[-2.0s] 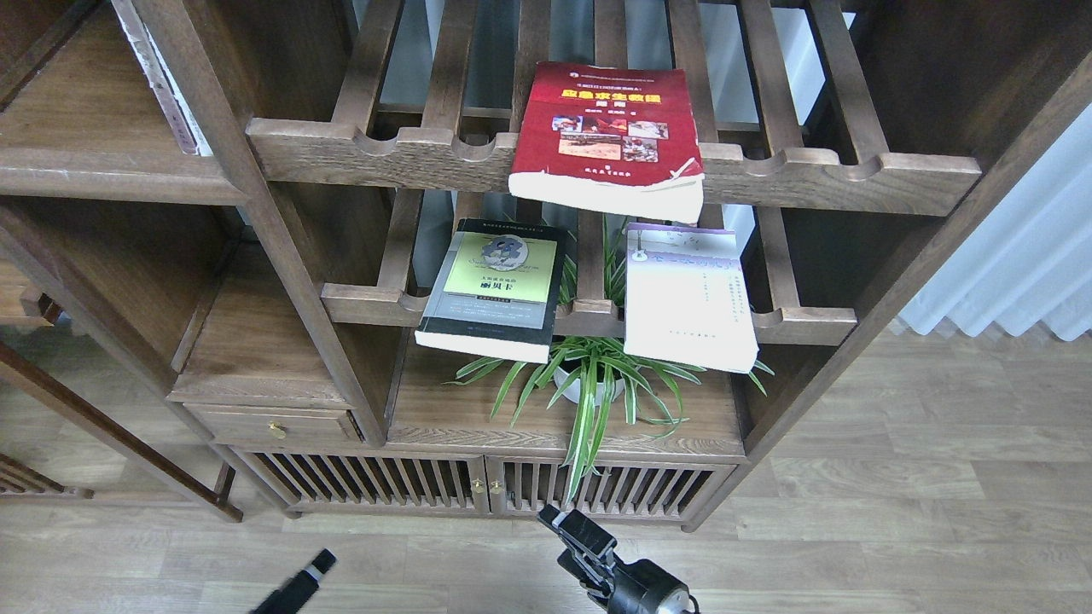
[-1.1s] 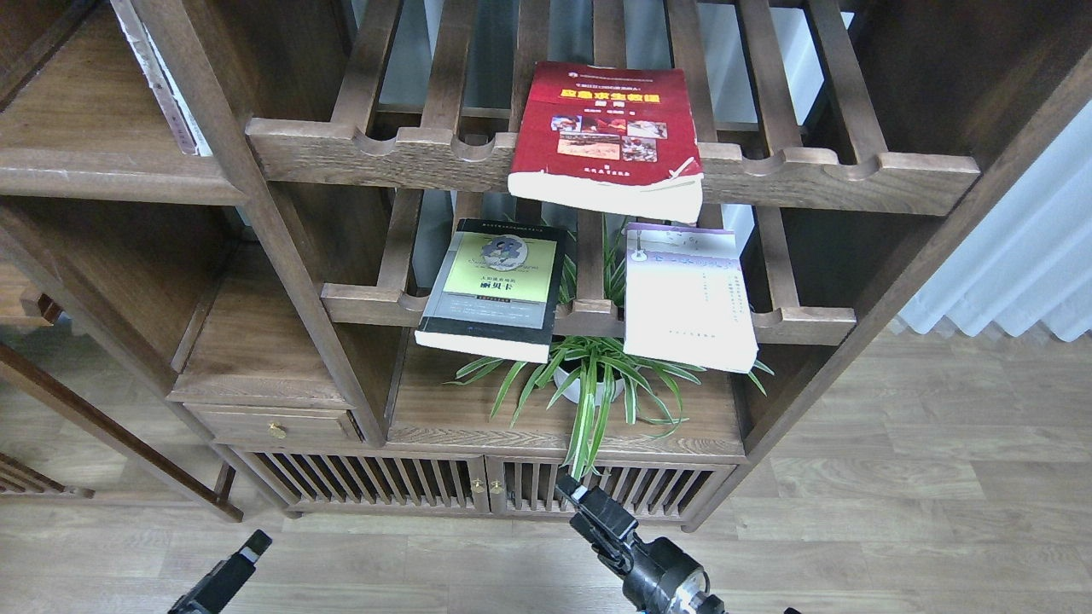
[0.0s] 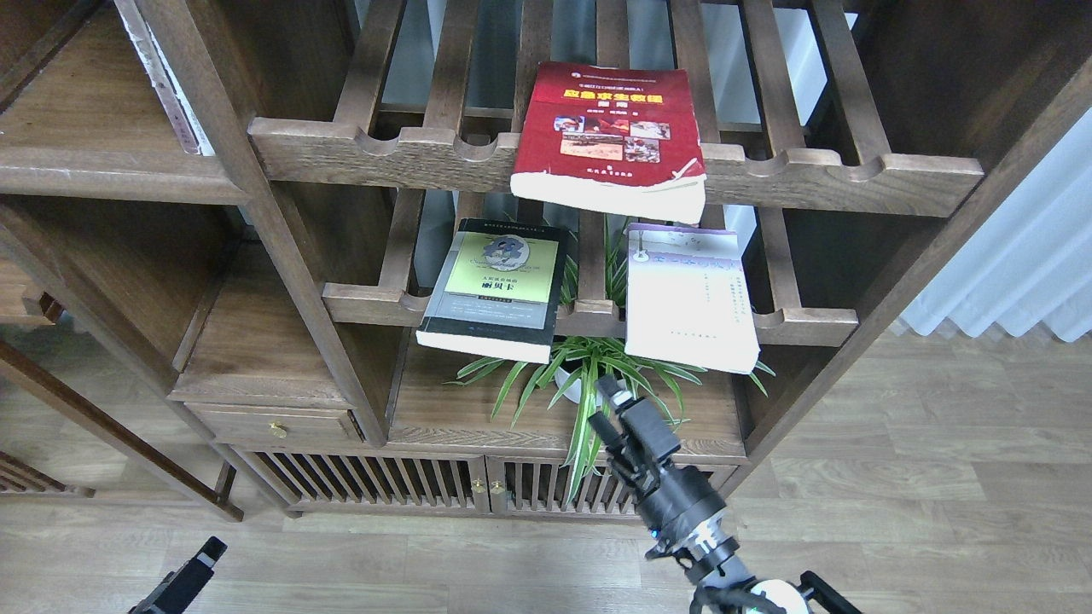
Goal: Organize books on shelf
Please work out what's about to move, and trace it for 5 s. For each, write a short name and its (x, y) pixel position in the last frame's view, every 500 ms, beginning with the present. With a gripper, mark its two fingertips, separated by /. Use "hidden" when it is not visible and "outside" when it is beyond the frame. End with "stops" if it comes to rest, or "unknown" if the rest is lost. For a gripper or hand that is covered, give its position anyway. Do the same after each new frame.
pale lavender book: (688, 295) (688, 295) (688, 295) (630, 370) (572, 447) (519, 508) (495, 525) (471, 544) (459, 552) (457, 551) (436, 551)
robot's left gripper: (183, 532)/(240, 581) (177, 523)/(235, 571) (158, 514)/(219, 560) (166, 523)/(225, 570) (175, 539)/(232, 588) (224, 526)/(289, 564) (298, 500)/(365, 535) (358, 508)/(421, 546) (398, 511)/(451, 543) (426, 522)/(430, 525) (411, 534)/(415, 536)
robot's right gripper: (627, 381)/(564, 419) (691, 323)/(630, 342) (682, 326)/(664, 329) (641, 333)/(639, 333) (583, 473)/(581, 474) (517, 548)/(514, 551) (501, 564)/(498, 567) (477, 590)/(474, 593) (469, 603)/(467, 606) stops

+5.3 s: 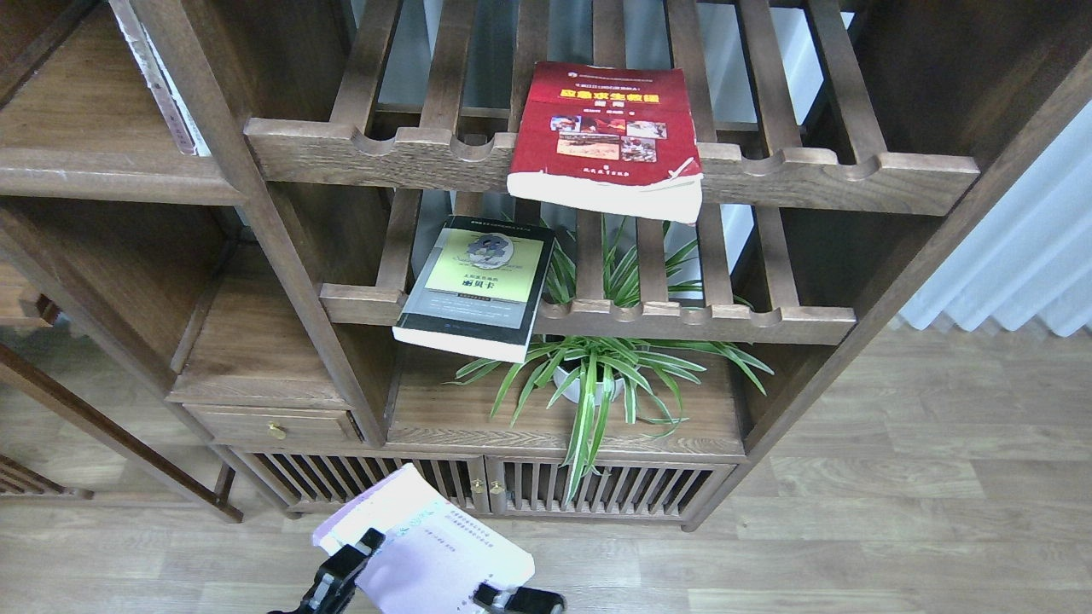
pale lavender book: (423, 551) (341, 537) (165, 398) (6, 181) (21, 49) (37, 11) (95, 45) (113, 64) stops
robot's left gripper: (392, 537)/(395, 539) (302, 517)/(306, 520) outside outside outside outside outside outside outside outside/(49, 218) (73, 331)/(158, 377)
robot's right gripper: (501, 575)/outside (502, 587)/outside (513, 600)/outside (516, 605)/outside (517, 605)/outside (517, 606)/outside (518, 605)/outside (523, 597)/outside (546, 564)/outside (548, 567)/outside (588, 527)/(546, 581)

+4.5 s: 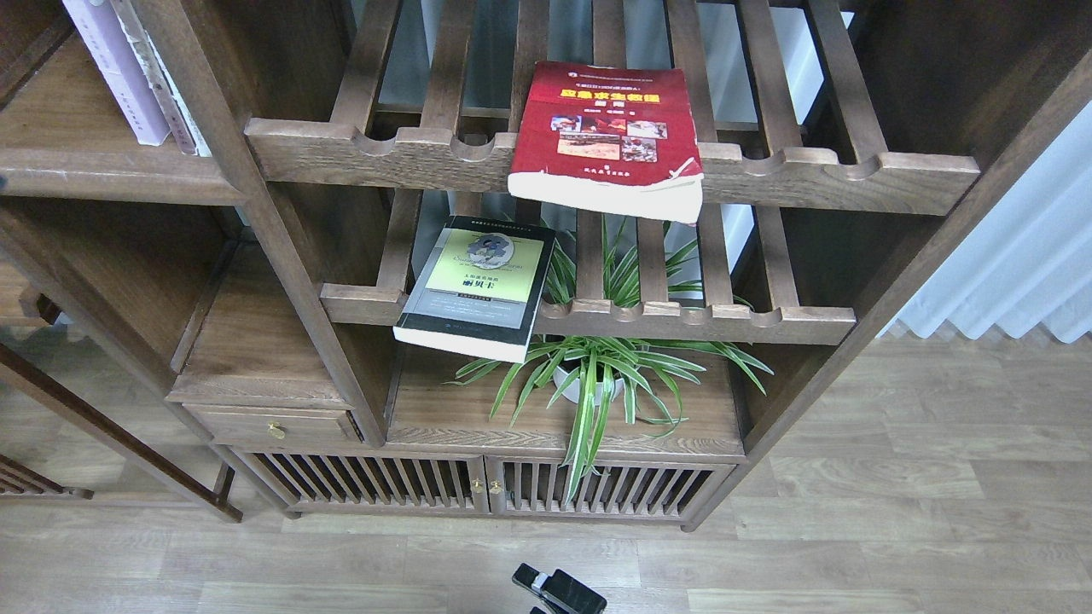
robot's left gripper: outside/(56, 230) (86, 343)/(168, 388) (91, 431)/(169, 467) (72, 442)/(153, 475) (64, 448)/(145, 481) stops
robot's right gripper: (551, 567)/outside (589, 527)/(548, 581) (574, 424)/(530, 475) (562, 345)/(512, 394) (562, 330)/(512, 380) (568, 324)/(517, 371) (539, 330)/(494, 385) (533, 305)/(486, 360) (527, 298)/(483, 344) (513, 305)/(489, 329) (493, 313)/(485, 322)

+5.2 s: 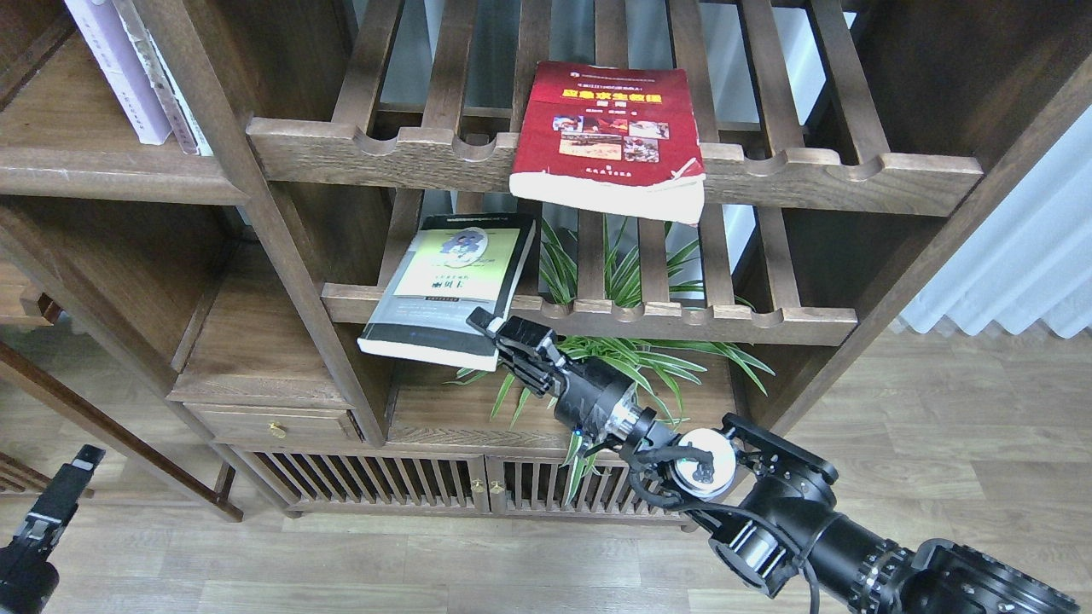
green and black book: (449, 290) (436, 428) (420, 502) (400, 516) (388, 523) (402, 515) (387, 525) (393, 527) (387, 531) (382, 534) (379, 542)
robot's left gripper: (54, 451)/(135, 483) (91, 460)/(169, 492) (215, 473)/(281, 513) (285, 495)/(347, 532) (344, 487)/(400, 515) (374, 493)/(413, 514) (339, 503)/(387, 532) (361, 489)/(398, 511) (347, 498)/(376, 516) (321, 500)/(359, 525) (337, 493)/(380, 523)
robot's right gripper: (476, 321)/(474, 324) (458, 467)/(458, 469) (454, 542)/(453, 545) (434, 543)/(433, 546) (423, 555)/(422, 558) (424, 559)/(423, 562) (422, 562)/(421, 565) (423, 568)/(422, 571) (422, 569)/(421, 571) (414, 574)/(413, 577) (414, 584)/(413, 587)

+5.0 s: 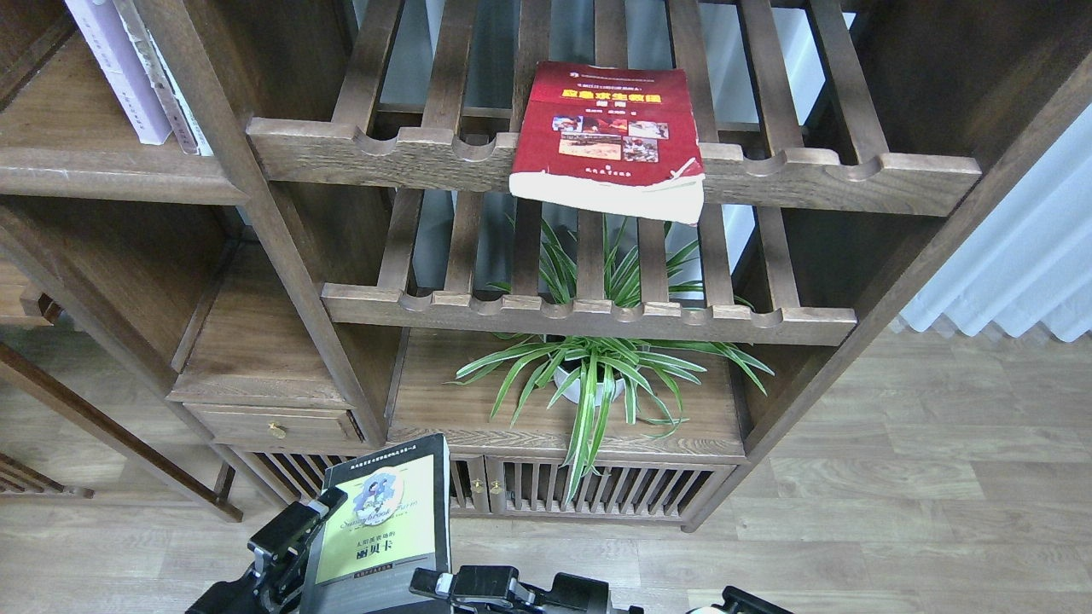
green and black book: (379, 542) (373, 542) (354, 537) (342, 533) (321, 524) (212, 422) (70, 258) (9, 162) hidden hidden hidden
robot's left gripper: (337, 493)/(379, 522) (352, 509)/(358, 512) (320, 510)/(326, 514) (306, 514)/(312, 519) (286, 498)/(292, 503) (166, 391)/(175, 396) outside outside outside outside outside
robot's right gripper: (414, 584)/(412, 587) (413, 584)/(411, 587) (415, 558)/(414, 561) (421, 548)/(420, 552) (436, 526)/(415, 586) (443, 534)/(421, 606) (448, 552)/outside (450, 556)/outside (450, 562)/outside (451, 561)/outside (456, 553)/outside

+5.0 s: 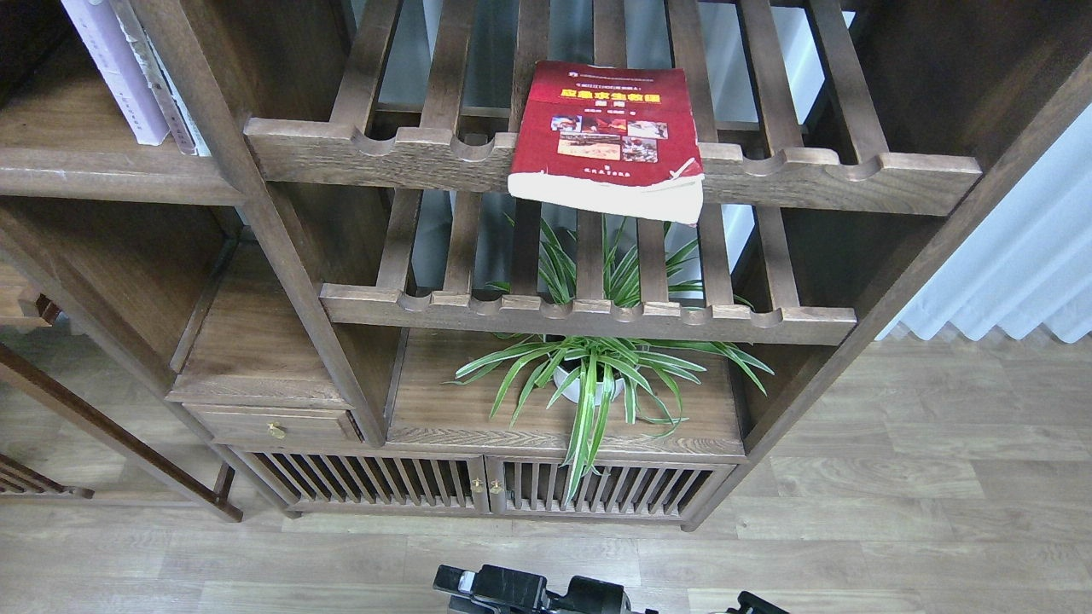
pale lavender book: (118, 65) (118, 65) (115, 65) (131, 65) (140, 65) stops
red book: (607, 138) (607, 138) (607, 138) (607, 138) (607, 138) (607, 138) (607, 138) (615, 134) (630, 126) stops
robot's left gripper: outside outside outside outside outside outside/(30, 222) outside/(86, 363) outside/(90, 393) stops
robot's right gripper: (456, 553)/outside (465, 532)/(439, 600) (500, 427)/(462, 482) (505, 411)/(464, 464) (505, 410)/(464, 462) (520, 396)/(469, 457) (505, 313)/(446, 380) (559, 138)/(486, 201) (617, 125)/(540, 178) (657, 130)/(579, 176) (667, 131)/(601, 167)

